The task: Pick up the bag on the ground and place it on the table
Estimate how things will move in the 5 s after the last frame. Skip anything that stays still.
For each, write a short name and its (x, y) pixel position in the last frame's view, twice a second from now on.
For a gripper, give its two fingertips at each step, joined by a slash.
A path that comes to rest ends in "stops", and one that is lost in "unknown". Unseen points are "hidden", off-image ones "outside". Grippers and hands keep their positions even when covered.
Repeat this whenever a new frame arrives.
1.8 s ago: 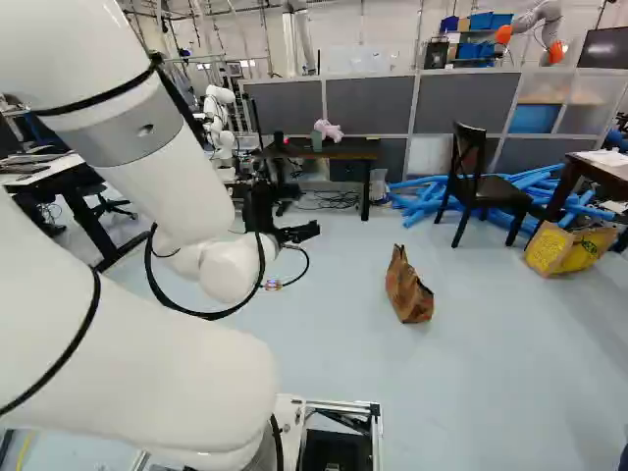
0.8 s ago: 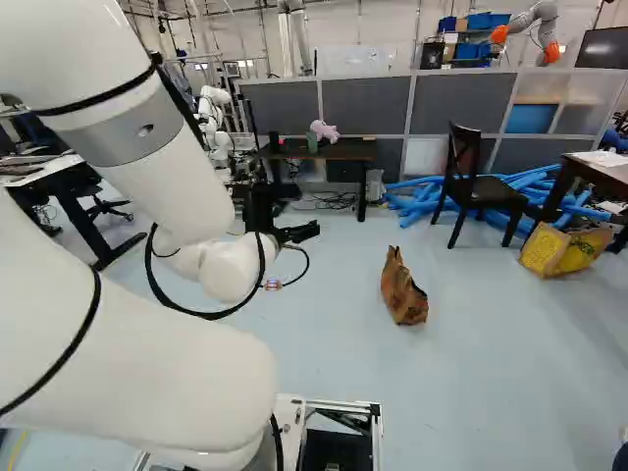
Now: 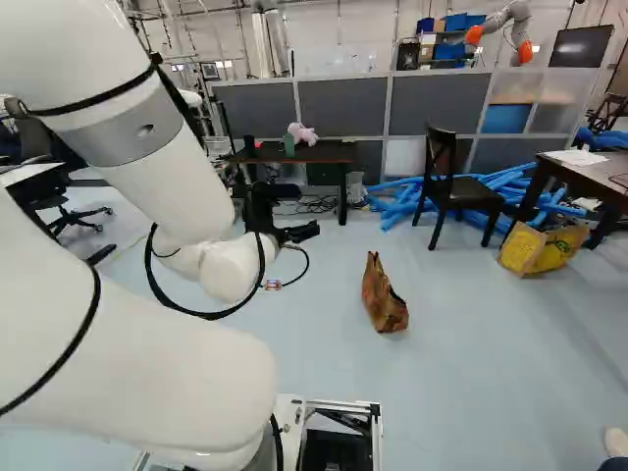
brown paper bag: (383, 297) (364, 302) (347, 309) (338, 320) (333, 330) stops
black two-finger gripper: (299, 191)/(319, 228) (299, 191)/(319, 228) (299, 191)/(319, 228) (299, 191)/(319, 227) (301, 189)/(320, 225) (307, 183)/(326, 219) (307, 189)/(330, 223) (305, 198)/(334, 230) (303, 207)/(339, 236) (298, 227)/(340, 245) (293, 250)/(341, 255)

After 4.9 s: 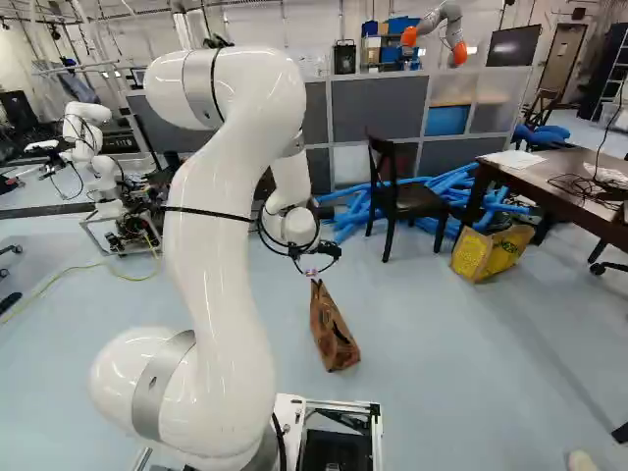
black two-finger gripper: (293, 245)/(341, 253) (293, 265)/(340, 261) (296, 279)/(339, 268) (298, 290)/(339, 275) (300, 298)/(339, 283) (302, 306)/(339, 292) (305, 309)/(340, 297) (309, 311)/(338, 301) (313, 313)/(335, 306) (318, 315)/(331, 311) (321, 316)/(327, 313)

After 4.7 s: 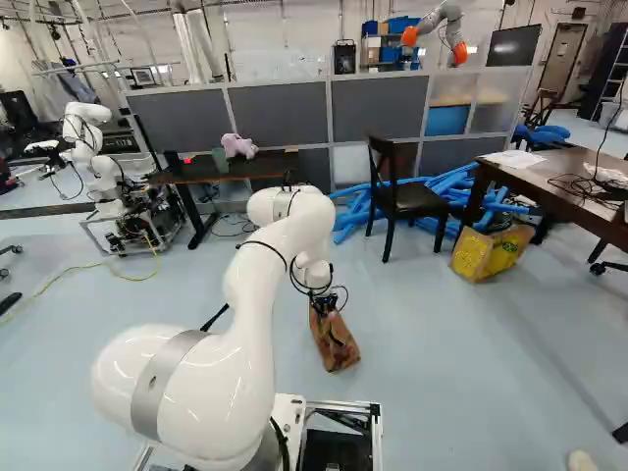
brown paper bag: (334, 336) (331, 336) (329, 336) (325, 335) (321, 334) (316, 334) (313, 335) (309, 336) (304, 338) (298, 338) (296, 337)
black two-finger gripper: (321, 317)/(328, 314) (321, 315)/(327, 313) (319, 312)/(325, 311) (315, 309)/(321, 308) (310, 306)/(316, 305) (305, 304)/(311, 303) (300, 302)/(306, 301) (294, 301)/(301, 300) (287, 300)/(294, 299) (279, 299)/(287, 298) (276, 296)/(284, 295)

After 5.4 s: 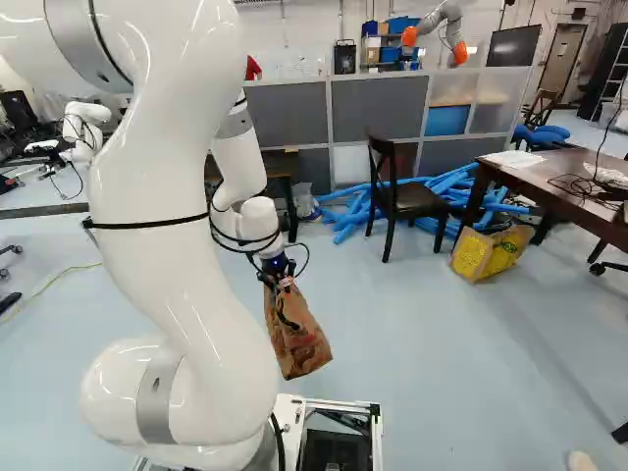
brown paper bag: (295, 333) (294, 328) (292, 322) (289, 316) (284, 311) (285, 302) (285, 295) (282, 289) (280, 279) (278, 269) (277, 261)
black two-finger gripper: (276, 292)/(285, 290) (275, 287)/(285, 286) (272, 280)/(283, 281) (269, 272)/(279, 275) (266, 265)/(276, 270) (265, 254)/(276, 259) (264, 245)/(275, 251) (261, 235)/(273, 244) (258, 223)/(270, 233) (254, 208)/(268, 220) (252, 199)/(267, 212)

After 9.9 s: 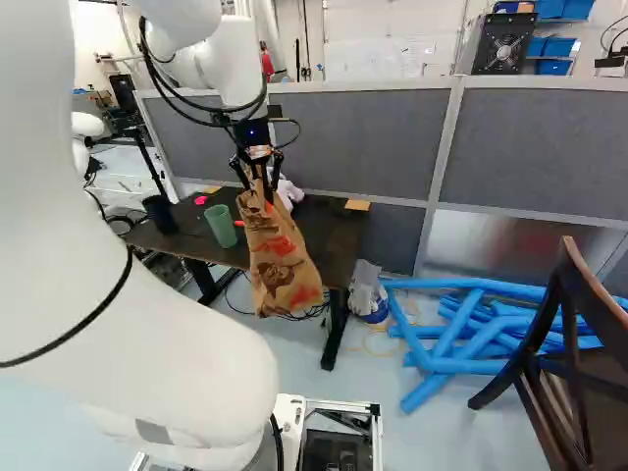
brown paper bag: (279, 253) (284, 244) (293, 232) (299, 224) (304, 218) (308, 213) (307, 216) (306, 221) stops
black two-finger gripper: (253, 194)/(269, 207) (262, 187)/(278, 198) (272, 179)/(286, 190) (281, 173)/(294, 183) (287, 168)/(299, 176) (291, 167)/(301, 175) (291, 174)/(302, 181) (289, 181)/(305, 185) (278, 184)/(313, 186) (269, 183)/(320, 185) (269, 181)/(319, 183)

